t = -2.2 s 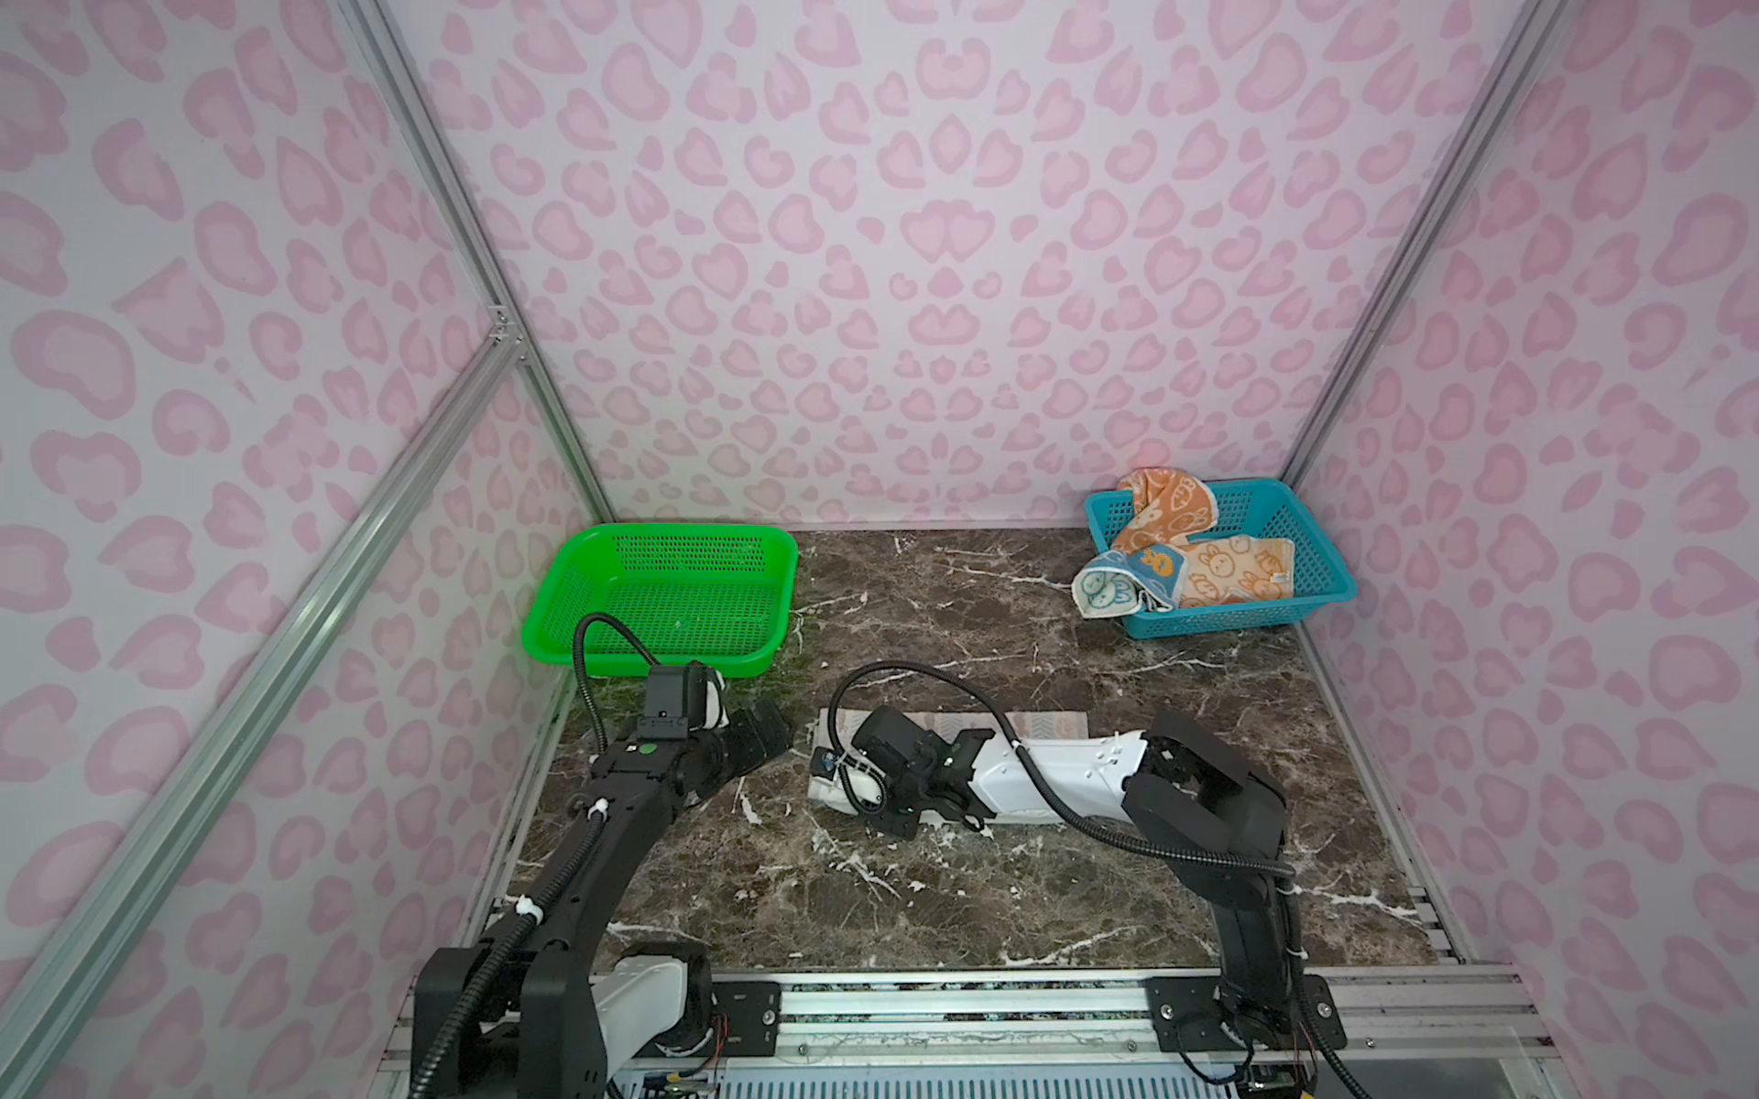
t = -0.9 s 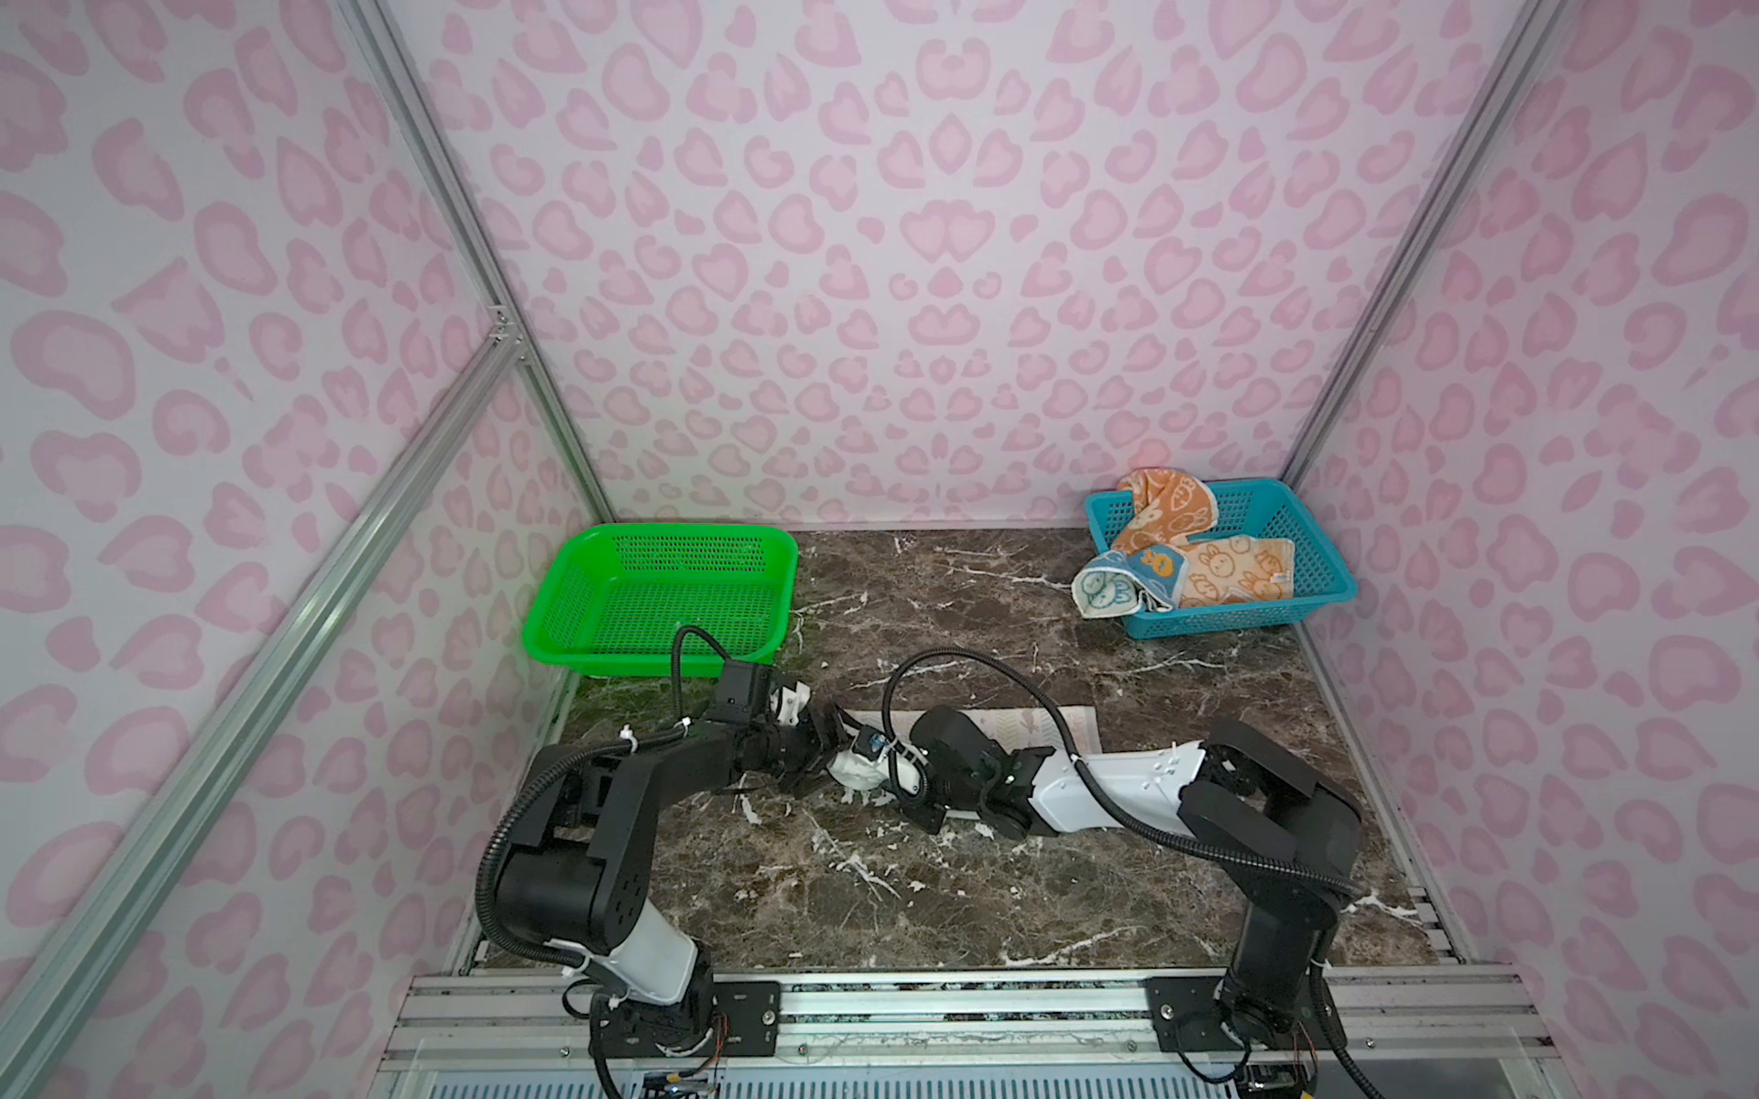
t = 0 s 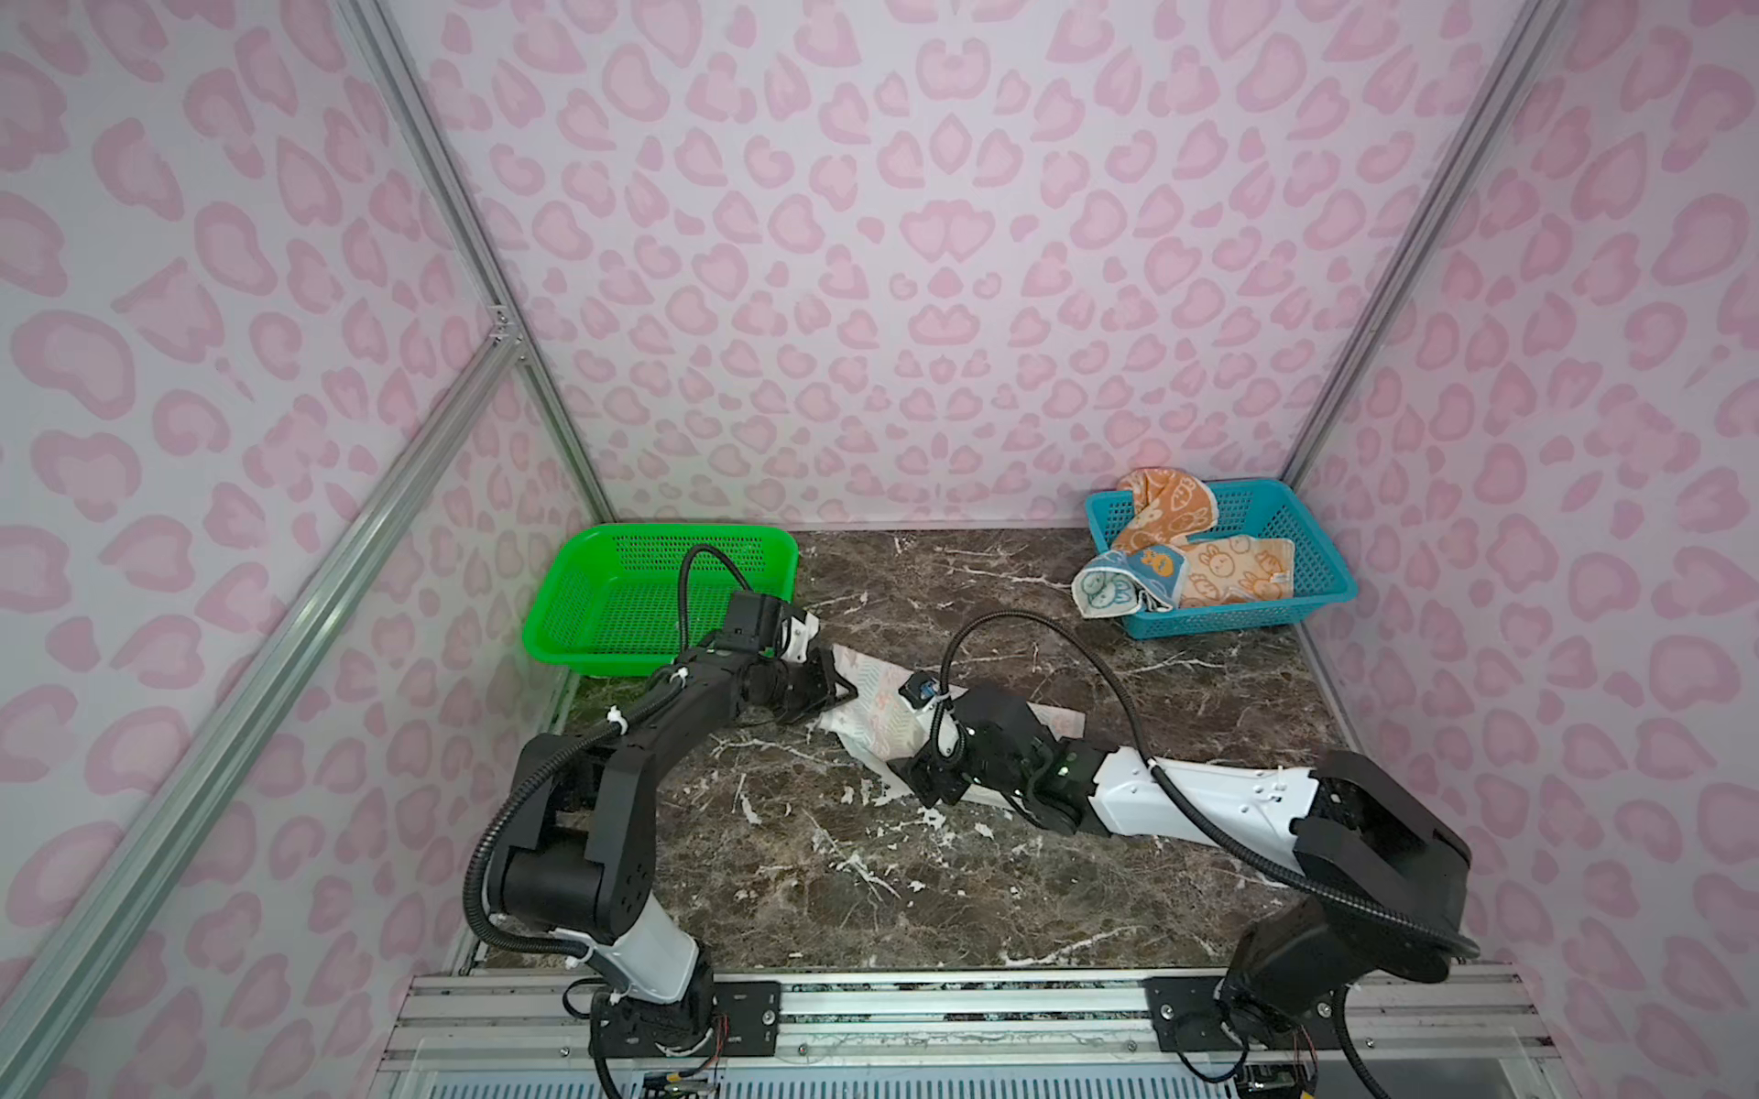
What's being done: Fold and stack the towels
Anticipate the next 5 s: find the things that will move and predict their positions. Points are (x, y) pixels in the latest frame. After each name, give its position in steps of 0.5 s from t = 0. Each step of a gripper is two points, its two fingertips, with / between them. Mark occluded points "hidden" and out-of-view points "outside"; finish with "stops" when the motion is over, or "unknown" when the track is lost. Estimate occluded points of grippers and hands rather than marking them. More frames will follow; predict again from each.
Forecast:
cream patterned towel: (948, 734) (885, 635) (813, 590) (749, 558) (723, 576) (712, 589) (695, 600) (669, 613) stops
robot's left gripper: (852, 689)/(854, 688) (822, 577)/(824, 577) (747, 515)/(749, 515) (678, 510)/(681, 510) (621, 543)/(624, 543) (596, 561)/(599, 560) (599, 575)/(601, 575) (579, 578)/(604, 579) (568, 568)/(626, 567) (617, 593)/(673, 585) (608, 564)/(671, 550)
robot's right gripper: (889, 765)/(928, 719) (909, 742)/(964, 702) (905, 727)/(963, 692) (893, 725)/(951, 689) (889, 722)/(946, 686) (872, 712)/(929, 676) stops

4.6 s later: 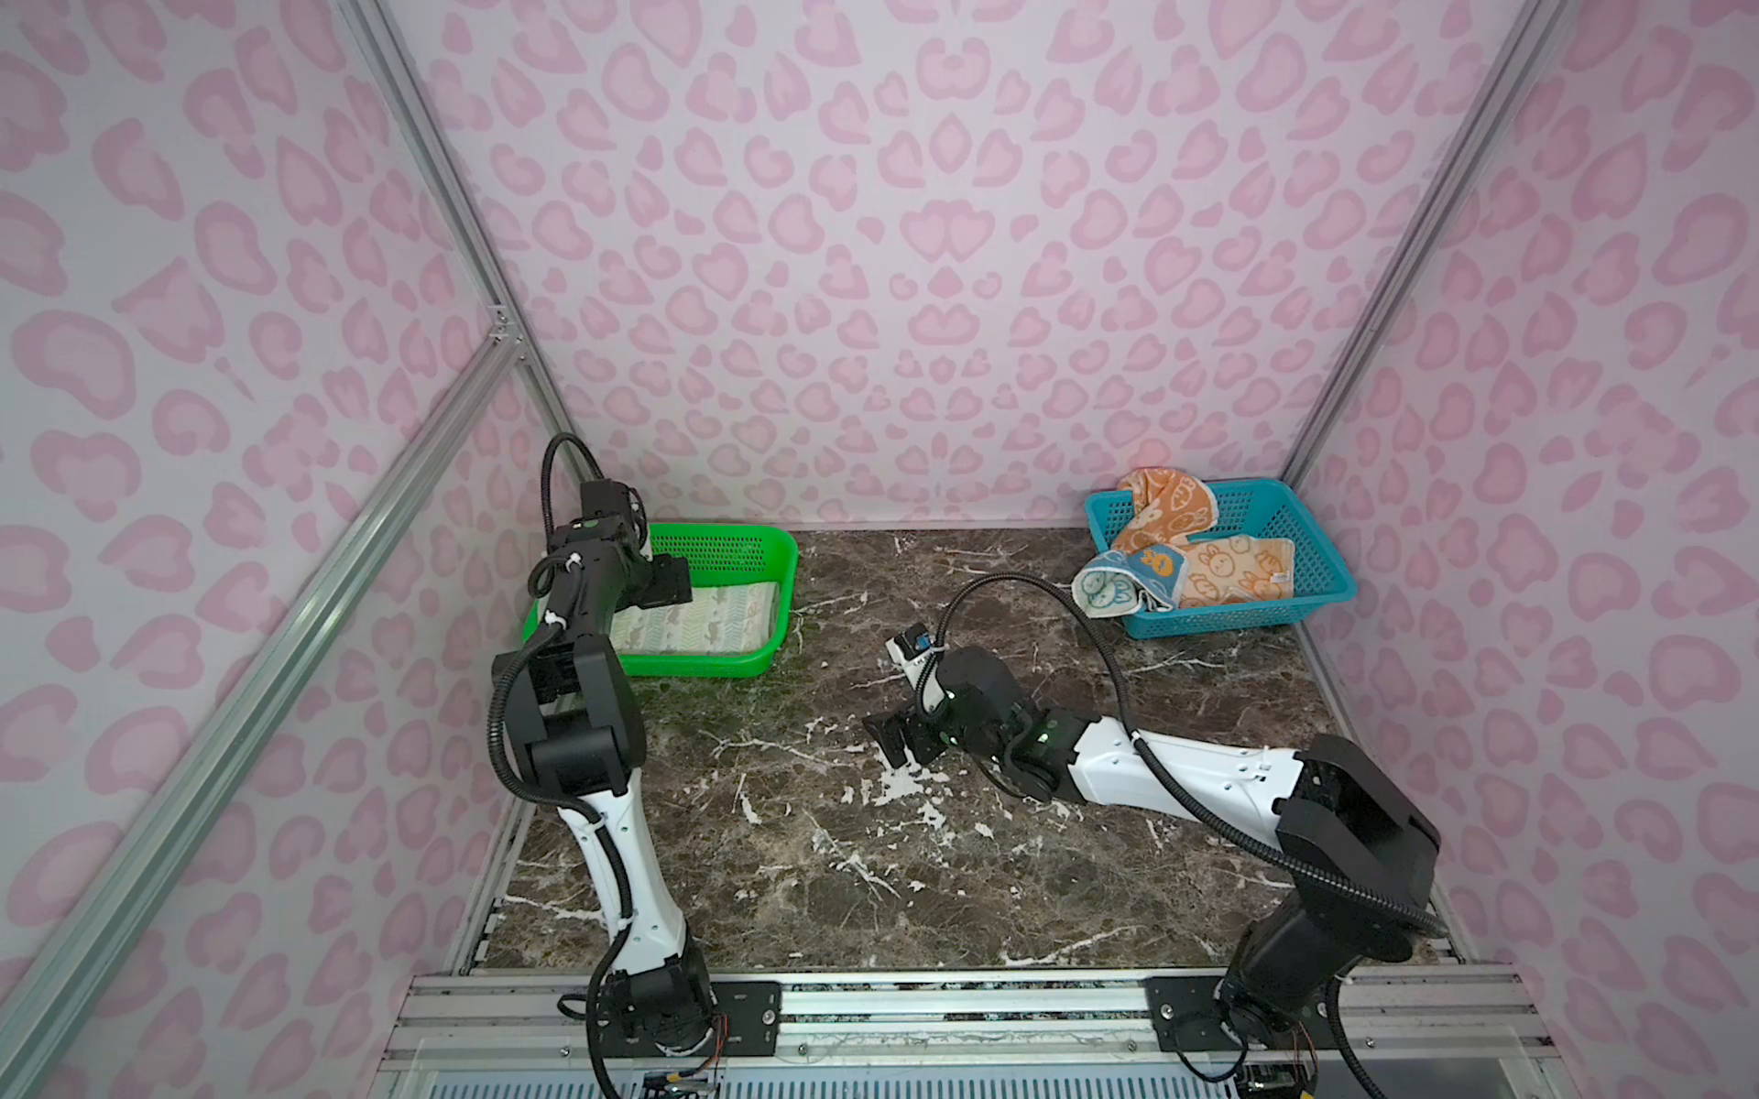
blue rabbit-print towel: (1130, 577) (1130, 577) (1130, 577) (1130, 577) (1130, 577) (1132, 579) (1137, 571) (1098, 563) (978, 706) (985, 759) (994, 757)
robot's left gripper: (625, 596)/(680, 587) (600, 545)/(666, 530) (650, 620)/(713, 608) (722, 681)/(779, 679) (803, 706)/(855, 710) (838, 693)/(889, 699) (843, 679)/(894, 687) (845, 633)/(898, 646) (816, 620)/(874, 636) (822, 637)/(877, 651) (788, 645)/(846, 651)
robot's right gripper: (865, 721)/(919, 683) (868, 720)/(921, 680) (913, 685)/(970, 649) (1085, 600)/(1151, 596) (1129, 588)/(1178, 591) (1134, 582)/(1147, 584) (1154, 541)/(1156, 541) (1080, 476)/(1081, 475) (1030, 565)/(1031, 565) (1078, 645)/(1115, 635) (996, 789)/(1025, 757)

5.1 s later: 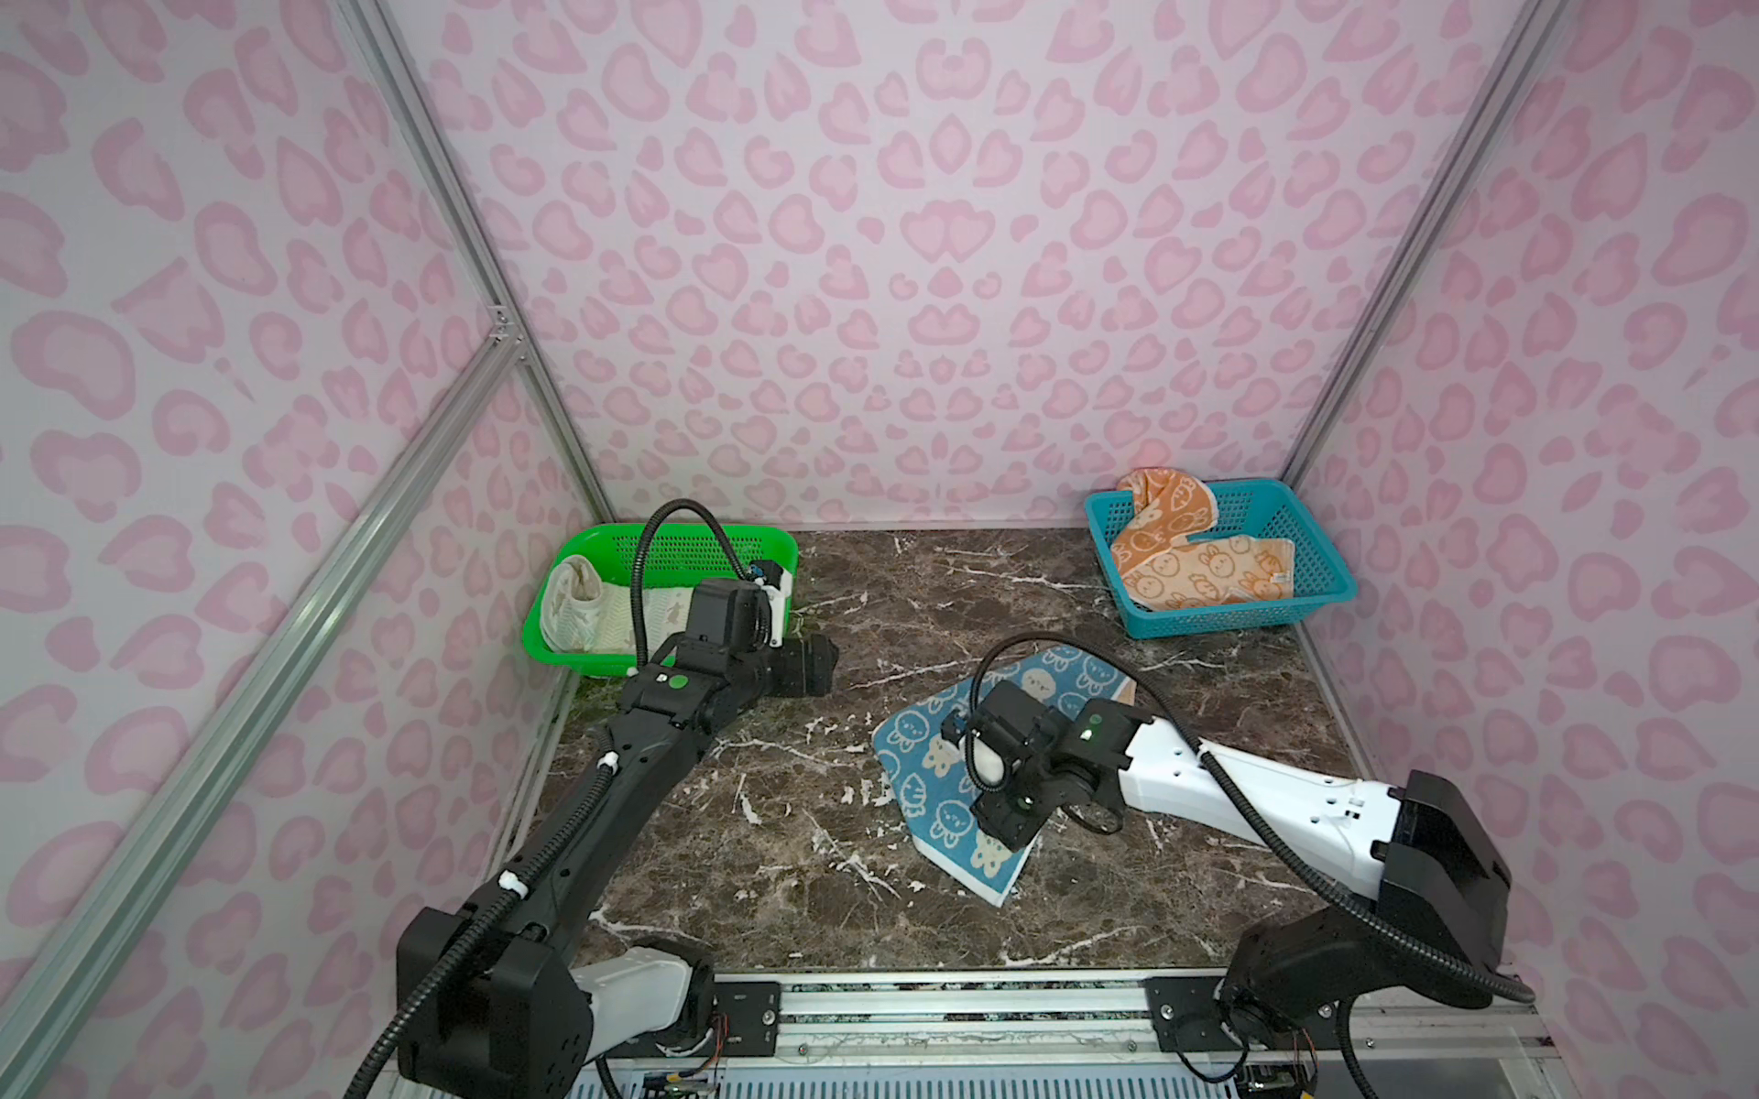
blue rabbit-print towel: (995, 756) (995, 756) (995, 761) (981, 728) (989, 723) (1006, 720) (1012, 716) (1014, 714) (1012, 712) (1013, 695) (994, 663)
robot's left gripper: (777, 648)/(836, 652) (749, 662)/(810, 660) (757, 665)/(816, 665) (806, 682)/(856, 707) (887, 714)/(927, 760) (915, 699)/(961, 735) (905, 690)/(955, 717) (888, 687)/(927, 705) (897, 699)/(914, 707) (901, 694)/(901, 694) (883, 600)/(883, 600)
robot's right gripper: (985, 827)/(1013, 792) (972, 906)/(993, 873) (982, 885)/(984, 883) (974, 768)/(975, 767) (986, 729)/(987, 728) (986, 709)/(987, 708) (1001, 697)/(1002, 696) (1014, 695)/(1015, 695) (1017, 693)/(1018, 693) (1020, 687)/(1021, 687) (1035, 627)/(1036, 627)

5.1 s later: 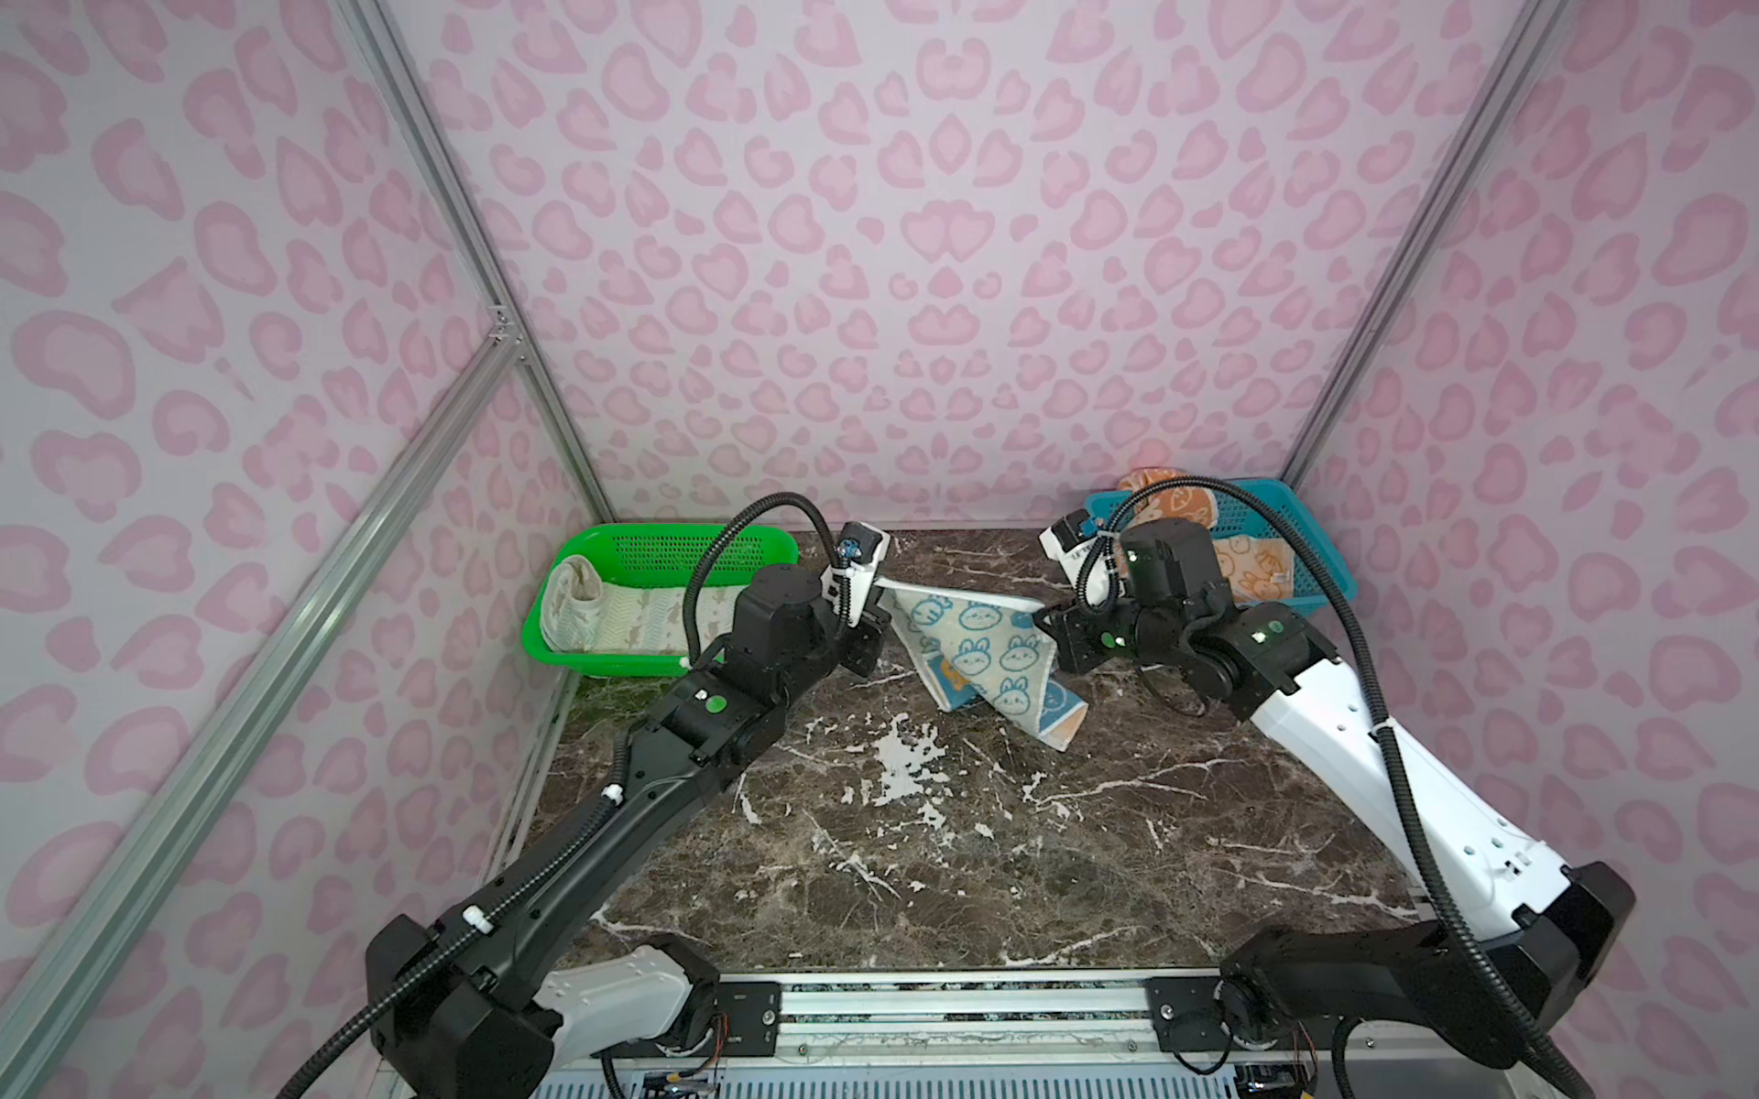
blue rabbit-print towel: (987, 657) (965, 686) (961, 712) (987, 730) (991, 746) (992, 765) (993, 777) (995, 781) stops
robot's left gripper: (880, 589)/(880, 589) (851, 581)/(851, 581) (883, 582)/(883, 582) (909, 568)/(909, 568) (909, 612)/(909, 612) (910, 685)/(910, 686) (912, 735)/(912, 735) (918, 760)/(918, 760) (923, 792)/(923, 792) (919, 785)/(920, 785) (916, 818)/(917, 819)
robot's right gripper: (1038, 617)/(1038, 617) (1041, 618)/(1042, 617) (1093, 568)/(1095, 567) (1066, 569)/(1067, 569) (1061, 634)/(1062, 633) (1067, 714)/(1067, 713) (1068, 779)/(1069, 779) (1080, 784)/(1081, 783) (1081, 836)/(1081, 835) (1069, 833)/(1069, 832) (1074, 877)/(1074, 875)

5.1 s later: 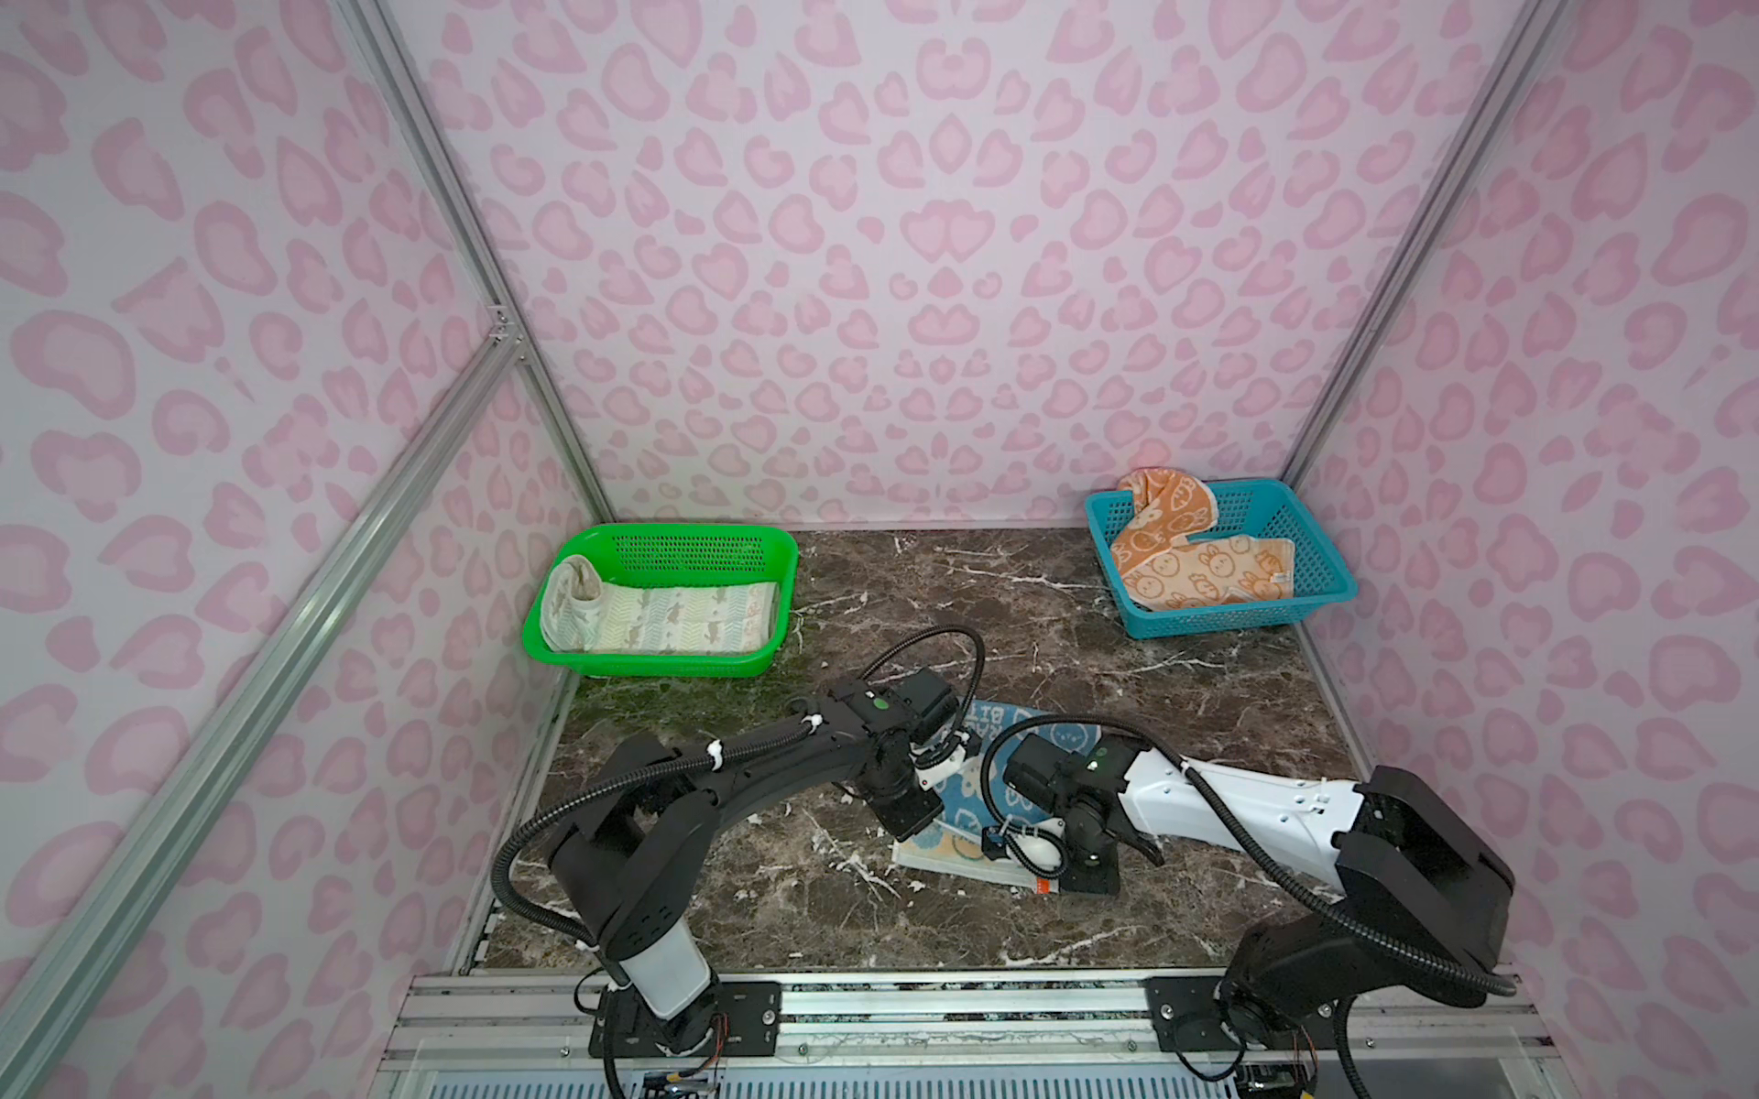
blue rabbit-print towel: (1000, 794) (1005, 801) (1005, 803) (1003, 805) (1000, 801) (983, 782) (970, 767) stops
robot's left gripper: (915, 820)/(918, 824) (904, 813)/(922, 838) (899, 779)/(918, 800) (935, 727)/(939, 729) (954, 730)/(954, 730) (917, 712)/(917, 712) (880, 697)/(880, 697) (852, 654)/(883, 654) (820, 666)/(850, 658) (837, 671)/(862, 662) (863, 678)/(887, 670)
robot's right gripper: (1078, 882)/(1078, 879) (1084, 908)/(1079, 869) (1062, 872)/(1065, 793) (1065, 738)/(1129, 696) (1079, 747)/(1130, 746) (1074, 767)/(1113, 772) (1045, 727)/(1082, 730) (1026, 688)/(1062, 690) (1044, 680)/(1076, 684) (1044, 679)/(1063, 683) (1040, 682)/(1056, 686)

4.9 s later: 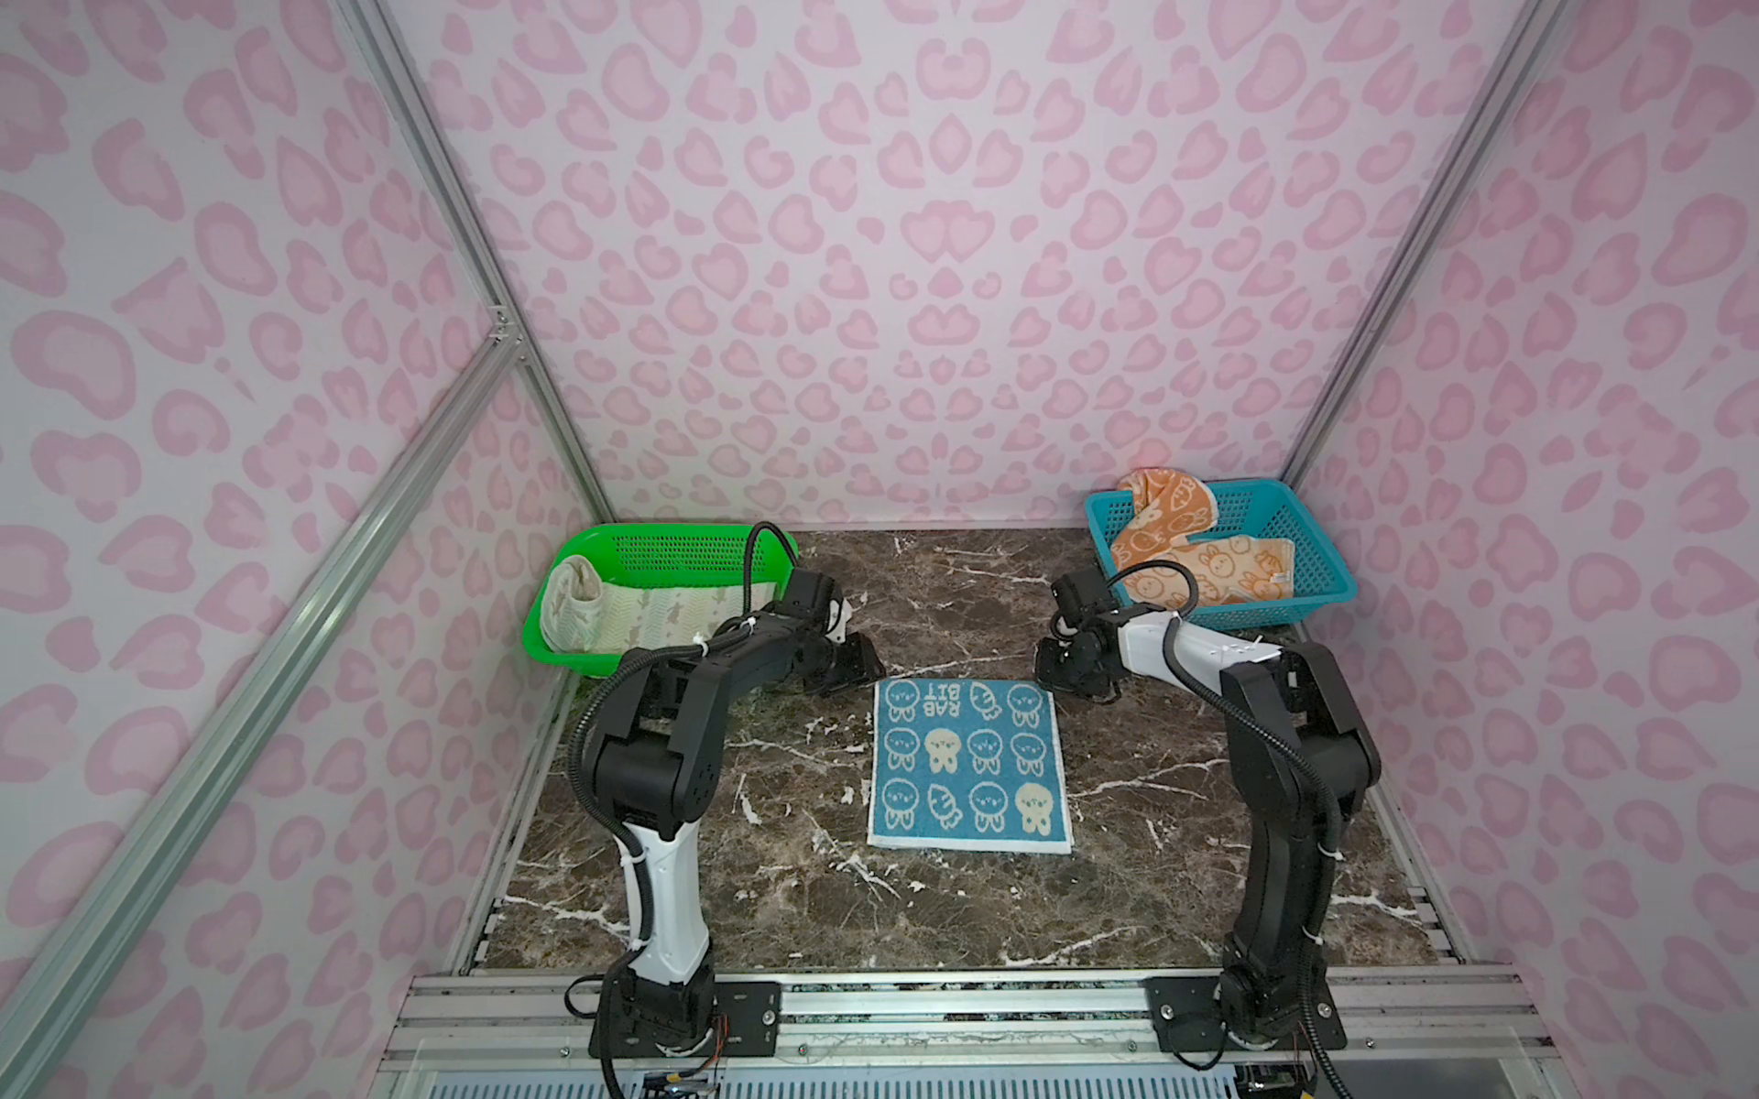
robot's left gripper: (858, 677)/(883, 669) (881, 681)/(901, 676) (891, 671)/(893, 671) (893, 664)/(893, 664) (892, 663)/(893, 663) (886, 701)/(888, 701) (880, 744)/(883, 744) (873, 784)/(882, 784) (865, 780)/(886, 780) (842, 707)/(881, 707) (761, 715)/(818, 700)
robot's right gripper: (1041, 682)/(1057, 686) (1038, 679)/(1052, 682) (1043, 681)/(1044, 682) (1046, 674)/(1047, 674) (1047, 676)/(1049, 676) (1050, 724)/(1052, 724) (1054, 772)/(1056, 772) (1051, 808)/(1054, 807) (1038, 812)/(1065, 804) (972, 827)/(1014, 787) (926, 841)/(949, 795)

